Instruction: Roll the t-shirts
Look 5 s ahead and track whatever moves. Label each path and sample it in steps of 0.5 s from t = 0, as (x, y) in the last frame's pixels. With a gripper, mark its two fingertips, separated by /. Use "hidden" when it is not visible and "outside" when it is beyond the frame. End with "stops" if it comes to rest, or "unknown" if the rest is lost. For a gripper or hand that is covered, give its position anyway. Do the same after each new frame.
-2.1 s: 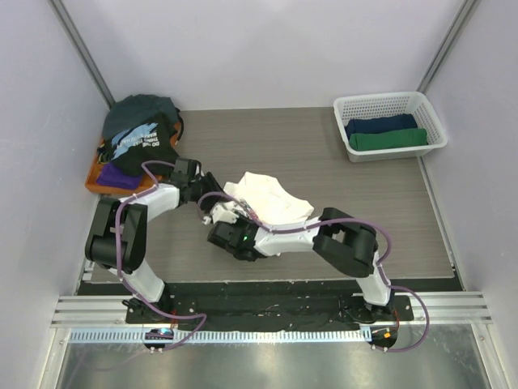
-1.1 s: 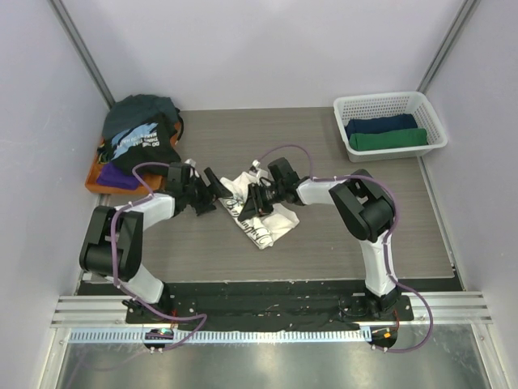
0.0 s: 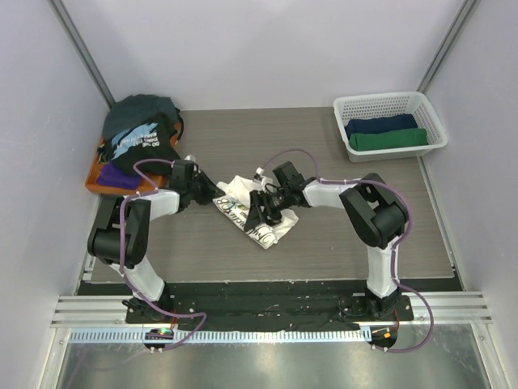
white printed t-shirt: (257, 212) (257, 214) (257, 216) (257, 215) (257, 214) (257, 215) (257, 215) (255, 219) (250, 220) stops
robot's left gripper: (222, 194)/(223, 193) (224, 197)/(225, 196) (225, 198)/(226, 198) (227, 198)/(228, 197) (227, 199)/(228, 198) (227, 201)/(228, 200) (227, 202)/(228, 201) (217, 202)/(236, 192) (218, 199)/(236, 189) (208, 204)/(230, 193) (203, 209)/(224, 198)
robot's right gripper: (245, 230)/(256, 230) (260, 241)/(263, 241) (257, 245)/(268, 245) (253, 230)/(271, 217) (229, 242)/(244, 220) (243, 234)/(252, 217) (252, 227)/(253, 225) (253, 228)/(258, 224) (241, 225)/(245, 224) (242, 226)/(245, 226) (245, 226)/(249, 225)

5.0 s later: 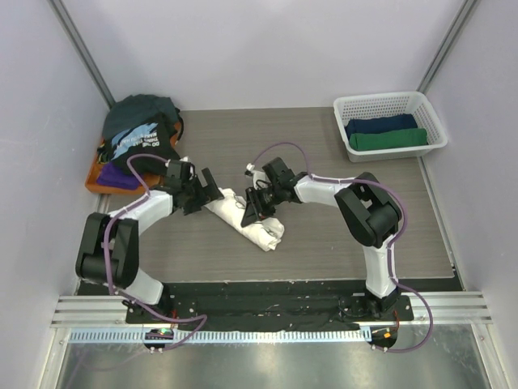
white plastic basket: (390, 126) (390, 126) (390, 126) (390, 126) (390, 126) (392, 129) (380, 150) (334, 155) (325, 155) stops
rolled green t-shirt: (388, 139) (388, 139) (388, 139) (388, 139) (388, 139) (387, 142) (373, 167) (328, 171) (321, 173) stops
rolled navy t-shirt: (381, 126) (381, 126) (381, 126) (381, 126) (381, 126) (383, 127) (372, 150) (326, 153) (317, 154) stops
robot's left gripper: (202, 208)/(223, 197) (217, 204)/(222, 201) (215, 211)/(215, 211) stops
robot's right gripper: (245, 226)/(248, 225) (247, 225)/(251, 224) (246, 227)/(262, 222) (302, 170)/(321, 169) (328, 135)/(347, 134) (342, 137)/(348, 137) (329, 159)/(333, 159) (261, 173)/(281, 171) (279, 193)/(300, 196) (279, 219)/(296, 226) (276, 222)/(292, 231)

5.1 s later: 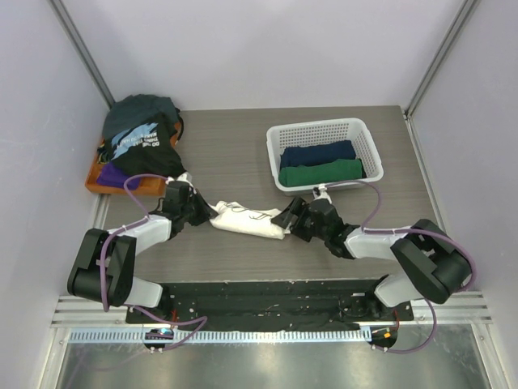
white printed t-shirt: (248, 220) (247, 219) (246, 213) (252, 200) (286, 165) (316, 150) (320, 154) (316, 155) stops
robot's left gripper: (216, 214)/(217, 214) (215, 214)/(216, 214) (216, 220)/(216, 219) (215, 208)/(216, 208) (250, 165)/(250, 164) (292, 142)/(292, 142) (289, 156)/(289, 155) (283, 159)/(284, 159) (273, 153)/(284, 151) (285, 145)/(285, 145) (283, 158)/(283, 158)
robot's right gripper: (272, 220)/(288, 229) (274, 221)/(277, 222) (277, 217)/(280, 218) (279, 195)/(283, 195) (316, 147)/(320, 148) (347, 138)/(350, 140) (343, 148)/(346, 150) (337, 149)/(342, 151) (337, 144)/(351, 150) (345, 141)/(345, 141) (343, 150)/(343, 150)

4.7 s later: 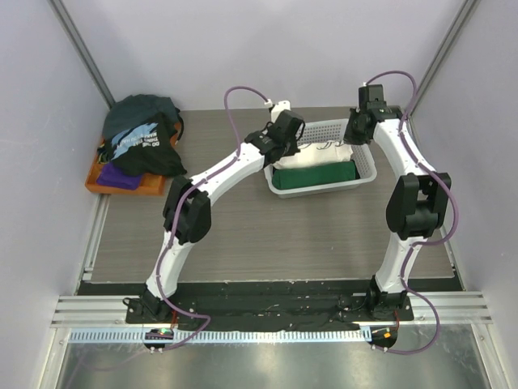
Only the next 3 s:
white printed t-shirt: (312, 155) (312, 156) (311, 156) (311, 155) (312, 154) (354, 130) (381, 118)
white plastic basket: (318, 157) (318, 157) (318, 157) (318, 157) (319, 157) (359, 133) (387, 121)
rolled green t-shirt: (314, 175) (314, 175) (314, 175) (314, 175) (315, 174) (359, 149) (387, 135)
robot's left gripper: (291, 147)/(291, 147) (283, 156)/(283, 156) (267, 138)/(272, 137) (199, 171)/(227, 165) (179, 192)/(207, 184) (186, 200)/(213, 192) (191, 203)/(217, 195)
robot's right gripper: (347, 142)/(347, 142) (344, 150)/(344, 150) (325, 135)/(326, 135) (263, 180)/(275, 178) (244, 203)/(256, 199) (297, 167)/(309, 167) (307, 171)/(324, 171)

